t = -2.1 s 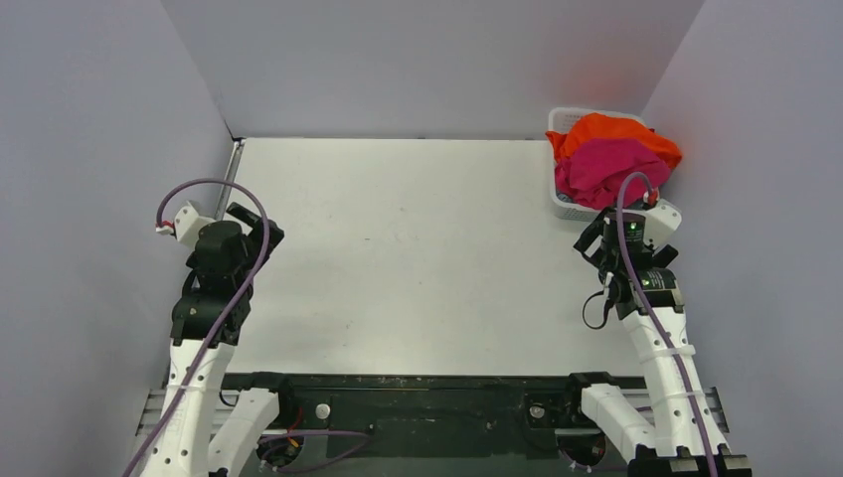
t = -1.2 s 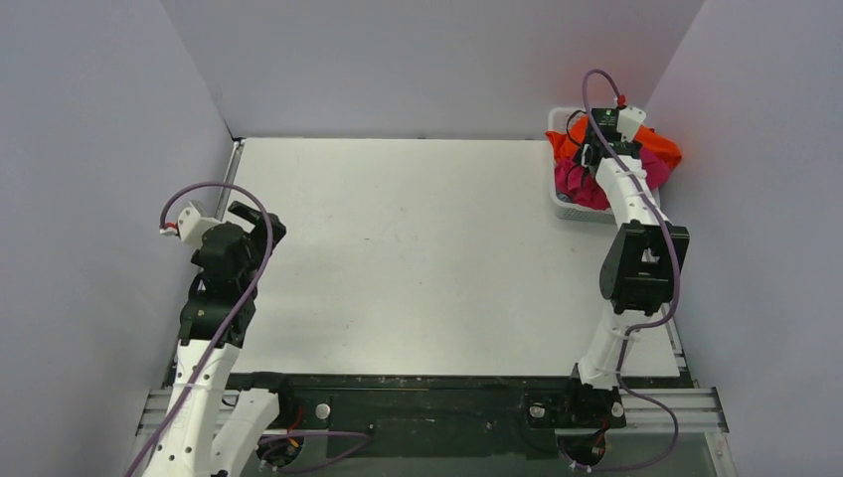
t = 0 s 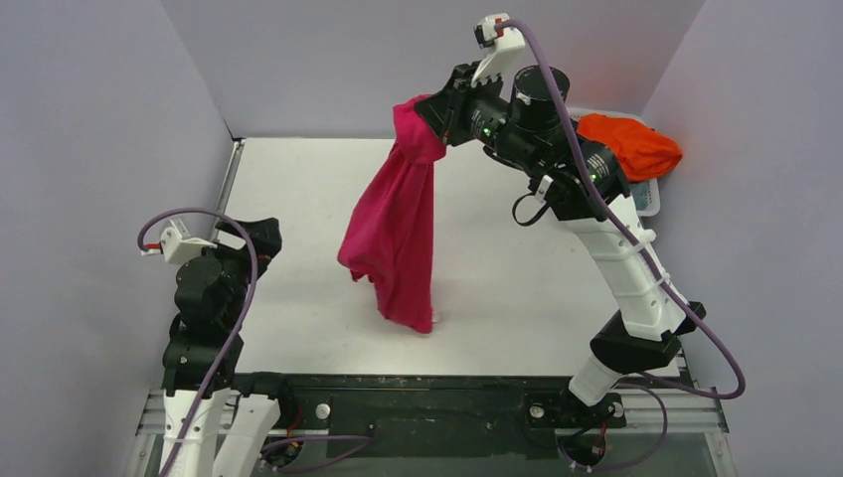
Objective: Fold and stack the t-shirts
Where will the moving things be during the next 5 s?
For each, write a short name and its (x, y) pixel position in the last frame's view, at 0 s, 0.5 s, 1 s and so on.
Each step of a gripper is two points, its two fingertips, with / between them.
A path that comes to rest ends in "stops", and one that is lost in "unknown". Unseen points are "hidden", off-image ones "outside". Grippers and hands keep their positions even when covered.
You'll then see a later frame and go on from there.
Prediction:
magenta t-shirt: (396, 227) (433, 263) (469, 279) (469, 279) (467, 279) (457, 275) (451, 274) (434, 259) (436, 208) (380, 257) (394, 286)
robot's left gripper: (249, 247)/(272, 219) (260, 257)/(285, 229) (316, 265)/(340, 241) (373, 255)/(402, 246) (389, 259)/(389, 259) (370, 255)/(370, 255) (365, 259)/(365, 259) (347, 211)/(347, 211) (241, 155)/(241, 155) (178, 151)/(178, 151) (306, 193)/(307, 193)
robot's right gripper: (409, 88)/(409, 88) (538, 216)/(539, 217) (549, 228)/(591, 238) (495, 228)/(533, 228) (516, 258)/(554, 263) (541, 271)/(574, 282) (545, 280)/(555, 284) (568, 225)/(568, 225) (646, 169)/(646, 169) (624, 196)/(624, 196) (544, 248)/(562, 260)

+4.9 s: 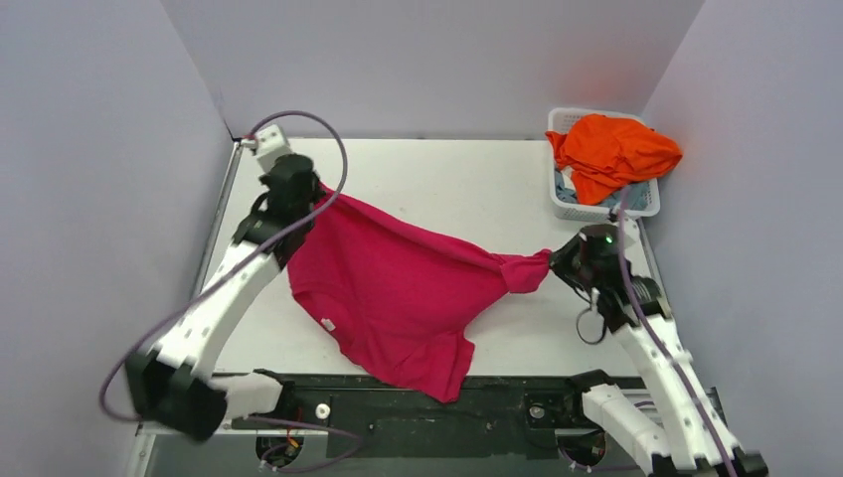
magenta t-shirt: (395, 287) (389, 278) (389, 278) (389, 278) (389, 278) (389, 278) (391, 271) (396, 240) (368, 211) (399, 233) (415, 181)
robot's left gripper: (300, 180)/(300, 180) (290, 206)/(322, 188) (361, 286)/(393, 279) (366, 317)/(398, 311) (419, 331)/(452, 342) (426, 355)/(454, 370) (417, 334)/(417, 334) (319, 223)/(319, 223) (204, 133)/(204, 133) (219, 90)/(219, 90) (287, 63)/(287, 63)
robot's right gripper: (548, 250)/(551, 251) (538, 229)/(576, 242) (460, 257)/(489, 244) (466, 264)/(484, 256) (490, 269)/(499, 268) (489, 266)/(495, 266) (496, 260)/(496, 260) (515, 194)/(515, 194) (554, 130)/(554, 130) (584, 128)/(584, 128) (539, 108)/(539, 108)

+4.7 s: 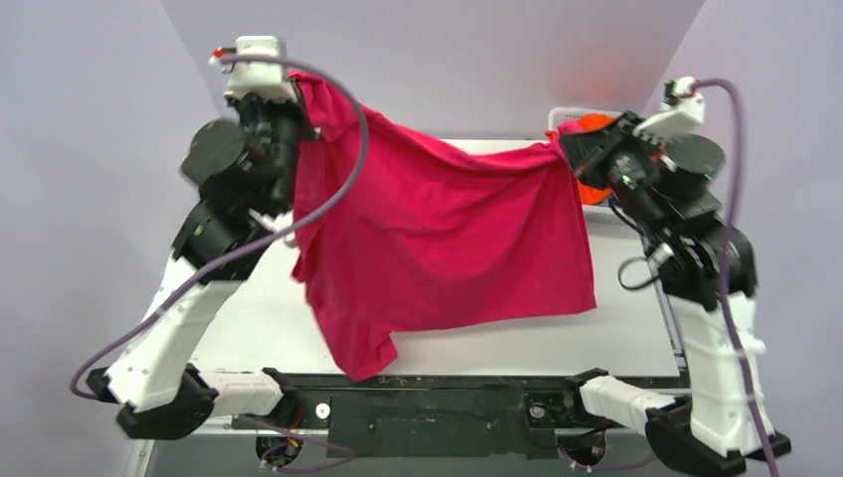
magenta t-shirt: (435, 231) (397, 137) (418, 157) (438, 222) (440, 235) (440, 235) (440, 235) (439, 235) (433, 238) stops
robot's left gripper: (286, 77)/(286, 77) (288, 22)/(288, 22) (334, 172)/(334, 172) (365, 265)/(392, 272) (358, 256)/(388, 254) (340, 301)/(370, 291) (349, 324)/(363, 317) (361, 312)/(361, 312) (315, 320)/(315, 320) (314, 333)/(314, 333) (322, 322)/(322, 322)
robot's right gripper: (558, 120)/(558, 120) (524, 79)/(524, 79) (519, 179)/(519, 179) (543, 260)/(568, 271) (529, 257)/(564, 263) (489, 265)/(521, 266) (496, 271)/(528, 274) (533, 271)/(564, 282) (537, 279)/(568, 289) (522, 295)/(553, 301) (528, 302)/(531, 303)

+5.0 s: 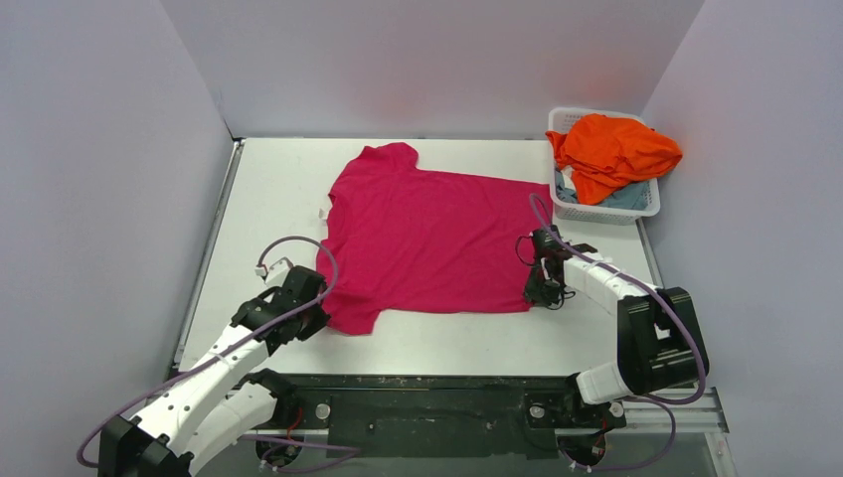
magenta t-shirt: (429, 241) (412, 215) (361, 222) (351, 241) (381, 198) (377, 102) (401, 154) (402, 207) (406, 224) (414, 243) (420, 249)
robot's left gripper: (322, 321)/(322, 321) (309, 231)/(309, 231) (188, 119)/(188, 119) (87, 80)/(87, 80) (233, 16)/(233, 16) outside (298, 176)/(298, 176) (317, 260)/(317, 260) (307, 309)/(307, 309) (306, 345)/(312, 338) (295, 333)/(323, 308)
robot's right gripper: (528, 302)/(530, 302) (522, 240)/(522, 240) (555, 147)/(555, 147) (569, 146)/(569, 146) (539, 101)/(539, 101) (531, 49)/(531, 49) (504, 174)/(504, 174) (505, 237)/(505, 237) (516, 266)/(516, 266) (533, 291)/(537, 293) (562, 286)/(591, 298)

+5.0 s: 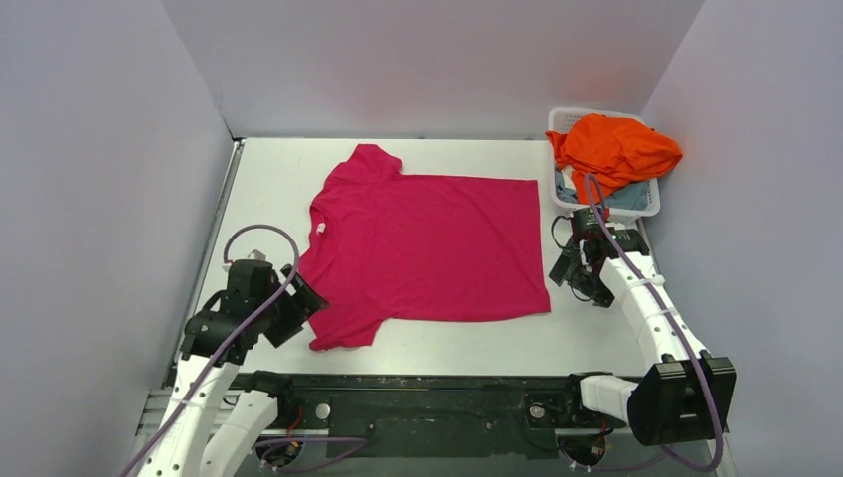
magenta t-shirt: (420, 249) (420, 249) (420, 249) (420, 247) (420, 253) (420, 254) (420, 254) (415, 242) (413, 232) stops
robot's left gripper: (301, 327)/(328, 303) (338, 279)/(364, 261) (333, 285)/(360, 269) (323, 287)/(351, 271) (321, 286)/(351, 270) (334, 226)/(364, 213) (337, 217)/(366, 207) (326, 205)/(353, 193) (325, 197)/(351, 184) (291, 197)/(322, 178) (293, 332)/(320, 307)
robot's right gripper: (558, 283)/(587, 295) (542, 305)/(554, 311) (539, 306)/(539, 306) (554, 304)/(572, 313) (533, 271)/(569, 282) (494, 231)/(526, 236) (492, 217)/(521, 224) (480, 181)/(505, 190) (473, 157)/(497, 168) (475, 154)/(512, 155) (511, 264)/(547, 272)

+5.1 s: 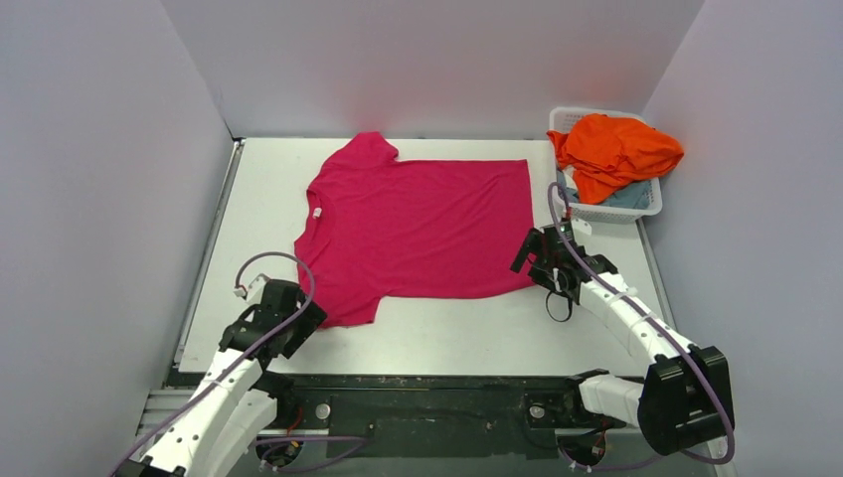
robot's left gripper: (301, 341)/(324, 317) (319, 329)/(329, 317) (322, 324)/(322, 324) (323, 337)/(323, 337) stops
robot's right gripper: (515, 267)/(549, 279) (516, 272)/(546, 287) (517, 275)/(545, 289) (516, 277)/(537, 290) (522, 278)/(522, 278) (501, 249)/(501, 249) (452, 216)/(470, 220) (494, 240)/(504, 243) (486, 238)/(494, 239) (483, 237)/(484, 237) (504, 252)/(504, 252)

